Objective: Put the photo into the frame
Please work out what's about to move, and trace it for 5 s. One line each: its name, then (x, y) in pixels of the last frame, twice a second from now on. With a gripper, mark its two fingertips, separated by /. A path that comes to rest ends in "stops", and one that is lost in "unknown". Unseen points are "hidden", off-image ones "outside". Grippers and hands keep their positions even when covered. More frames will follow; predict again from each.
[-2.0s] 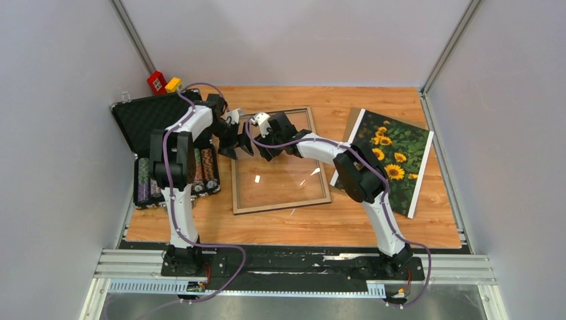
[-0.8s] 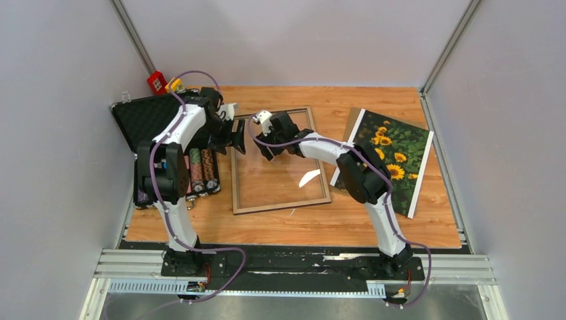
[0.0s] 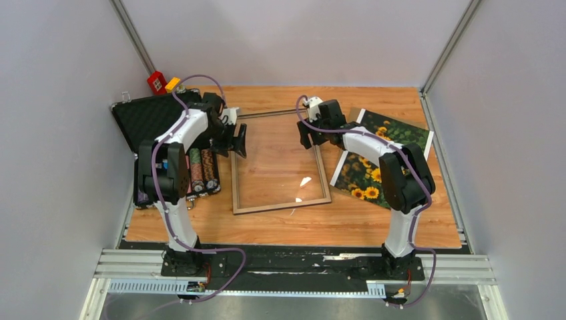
robot's right gripper: (302, 142)/(316, 135) (296, 154)/(308, 146) (285, 165)/(295, 156) (282, 173)/(291, 164) (276, 174)/(286, 165) (277, 167)/(288, 157) (300, 148)/(313, 141) (312, 150)/(324, 146) (310, 162)/(321, 159) (309, 168)/(321, 164) (325, 149)/(341, 143)

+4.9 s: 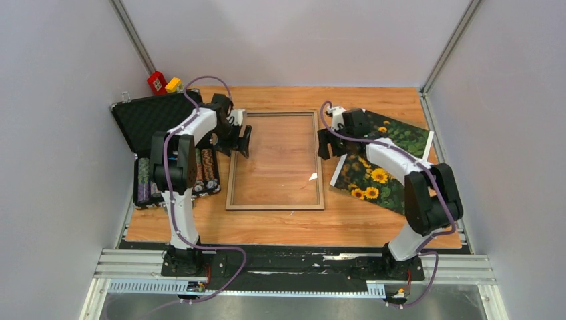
sunflower photo: (384, 160) (384, 160) (384, 160) (384, 160) (384, 160) (383, 158) (382, 157) (381, 156) (382, 156) (382, 150) (383, 136)
robot's left gripper: (231, 155)/(248, 157) (253, 133)/(271, 139) (318, 133)/(333, 144) (342, 158)/(357, 168) (342, 162)/(357, 171) (342, 162)/(356, 172) (341, 162)/(355, 172) (341, 162)/(355, 172) (341, 162)/(354, 172) (341, 162)/(355, 172) (332, 158)/(348, 168)
robot's right gripper: (320, 154)/(335, 148) (367, 148)/(390, 148) (403, 160)/(425, 168) (412, 170)/(430, 181) (407, 173)/(423, 185) (408, 168)/(422, 180) (408, 162)/(419, 173) (406, 157)/(415, 165) (405, 161)/(414, 168) (406, 166)/(407, 167) (408, 143)/(408, 143)

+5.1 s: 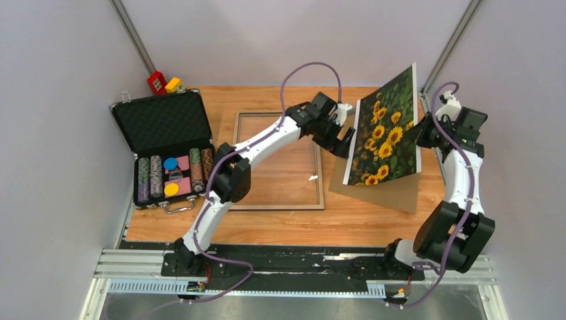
sunflower photo: (383, 133) (381, 119) (364, 143) (362, 148) (355, 151) (350, 154) (347, 155) (332, 157) (305, 161) (292, 164) (288, 164)
robot's left gripper: (330, 146)/(347, 156) (316, 110)/(333, 113) (316, 127)/(331, 117) (319, 130)/(333, 115) (319, 139)/(331, 124) (320, 144)/(324, 140) (322, 143)/(322, 143) (311, 146)/(311, 146) (274, 148)/(274, 148) (265, 155)/(265, 155) (261, 153)/(261, 153)
robot's right gripper: (404, 133)/(405, 133) (387, 100)/(387, 100) (344, 127)/(345, 127) (341, 137)/(341, 137) (329, 144)/(330, 144) (322, 149)/(323, 149) (311, 154)/(327, 147) (321, 142)/(342, 135) (335, 144)/(356, 137) (333, 154)/(352, 145) (339, 153)/(359, 145)

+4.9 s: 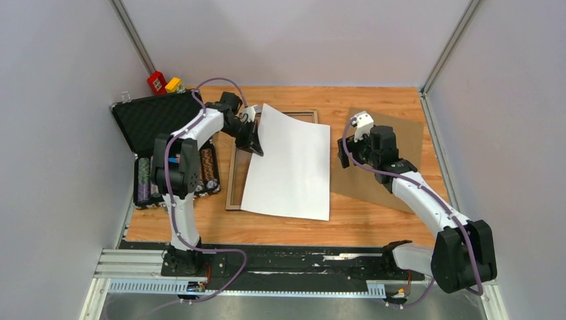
sunflower photo: (289, 165) (280, 156) (276, 148) (275, 151) stops
robot's left gripper: (262, 154)/(262, 154) (253, 146)/(253, 146) (249, 139)/(249, 139) (248, 144)/(248, 144) (247, 143)/(247, 143) (249, 143)/(249, 143) (250, 144)/(250, 144) stops
robot's right gripper: (338, 154)/(358, 146) (343, 150)/(364, 141) (345, 149)/(367, 141) stops

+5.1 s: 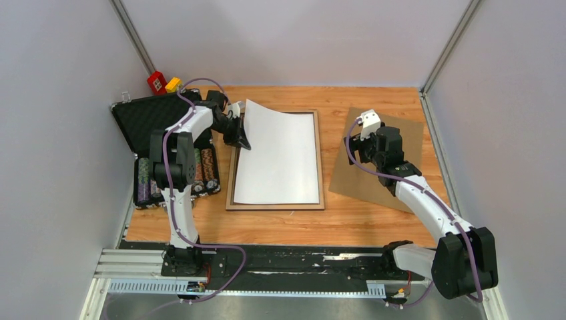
robot's left gripper: (249, 148)/(249, 148) (248, 148)/(248, 148) (250, 149)/(250, 149) (249, 149)/(250, 149) (247, 149)/(250, 149) (240, 150)/(252, 148) (235, 148)/(250, 147) (231, 140)/(250, 140) (251, 135)/(270, 140) (278, 125)/(296, 136) (314, 133)/(330, 146)
robot's right gripper: (348, 149)/(369, 140) (348, 149)/(369, 140) (348, 149)/(369, 140) (348, 149)/(369, 140) (348, 149)/(369, 141) (347, 150)/(369, 141) (347, 150)/(369, 141) (352, 149)/(374, 141) (376, 145)/(403, 144) (396, 145)/(423, 149) (407, 158)/(429, 169)

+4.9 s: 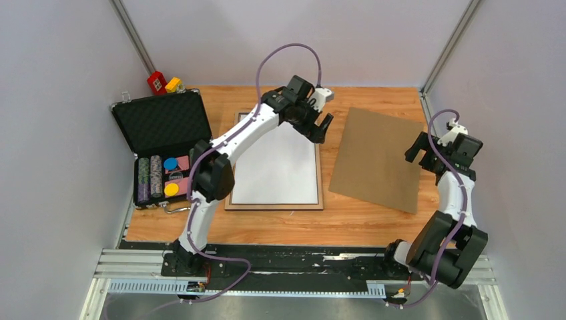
robot's left gripper: (307, 129)/(324, 142) (324, 143)/(339, 154) (330, 148)/(347, 156) (336, 153)/(353, 158) (340, 156)/(356, 159) (339, 157)/(355, 160) (337, 159)/(353, 162) (335, 160)/(351, 163) (341, 167)/(357, 171) stops
robot's right gripper: (407, 153)/(430, 162) (404, 164)/(424, 176) (404, 165)/(422, 178) (404, 162)/(422, 175) (405, 158)/(421, 171) (405, 157)/(419, 169) (406, 152)/(421, 161) (404, 153)/(420, 158) (407, 163)/(427, 171) (408, 166)/(428, 173) (405, 158)/(420, 166)

